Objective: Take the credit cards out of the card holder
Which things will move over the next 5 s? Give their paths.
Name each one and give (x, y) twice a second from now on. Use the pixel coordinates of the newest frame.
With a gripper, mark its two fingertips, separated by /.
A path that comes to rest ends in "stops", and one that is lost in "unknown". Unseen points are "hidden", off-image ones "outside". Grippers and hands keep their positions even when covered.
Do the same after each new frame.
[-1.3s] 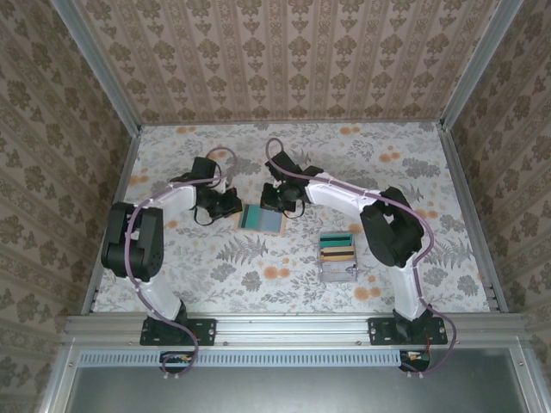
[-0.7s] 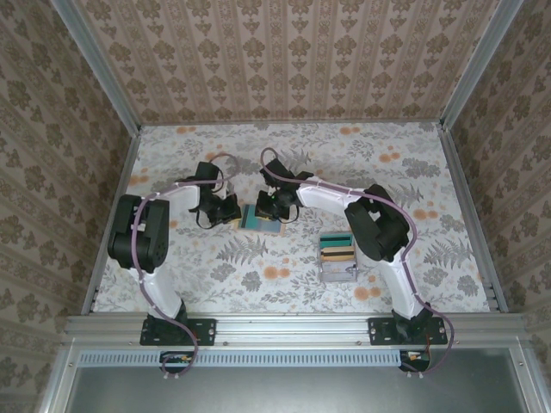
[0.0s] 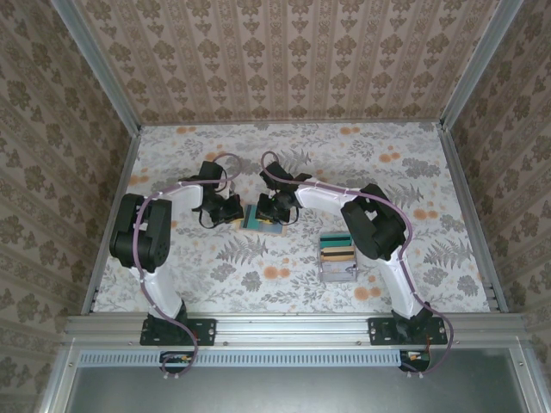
teal credit card: (252, 217) (253, 217) (253, 218) (258, 218) (260, 218) (259, 218) (264, 218) (280, 212) (296, 204) (320, 223) (332, 234)
robot's left gripper: (242, 219)/(242, 219) (243, 219)/(243, 219) (243, 220)/(243, 219) (240, 220)/(240, 220) (240, 220)/(240, 220) (240, 220)/(240, 220) (240, 220)/(240, 220) (240, 220)/(240, 220) (234, 207)/(244, 202) (223, 202)/(247, 193) (222, 205)/(245, 196)
robot's right gripper: (259, 219)/(263, 220) (259, 220)/(262, 221) (260, 220)/(261, 220) (265, 219)/(266, 219) (266, 218)/(269, 219) (264, 217)/(266, 218) (271, 218)/(271, 218) (282, 210)/(283, 210) (298, 204)/(299, 204) (326, 224)/(327, 223) (342, 234)/(342, 233)

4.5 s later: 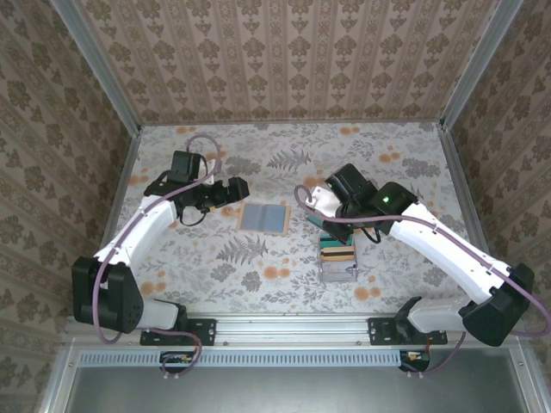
teal credit card: (320, 223) (332, 234) (334, 238) stops
robot's left gripper: (223, 202)/(247, 193) (222, 205)/(245, 196) (221, 205)/(244, 196) (220, 206)/(243, 197) (219, 206)/(243, 197) (212, 205)/(237, 194) (227, 201)/(252, 192) (244, 220)/(270, 214) (250, 221)/(276, 216) (172, 185)/(202, 174) (142, 213)/(172, 204)
robot's right gripper: (327, 224)/(327, 223) (342, 234)/(342, 233) (338, 236)/(338, 236) (338, 240)/(338, 235) (335, 226)/(338, 220) (334, 200)/(361, 191) (341, 191)/(374, 189) (340, 191)/(373, 189) (340, 191)/(373, 189) (356, 199)/(389, 200) (376, 190)/(407, 194)

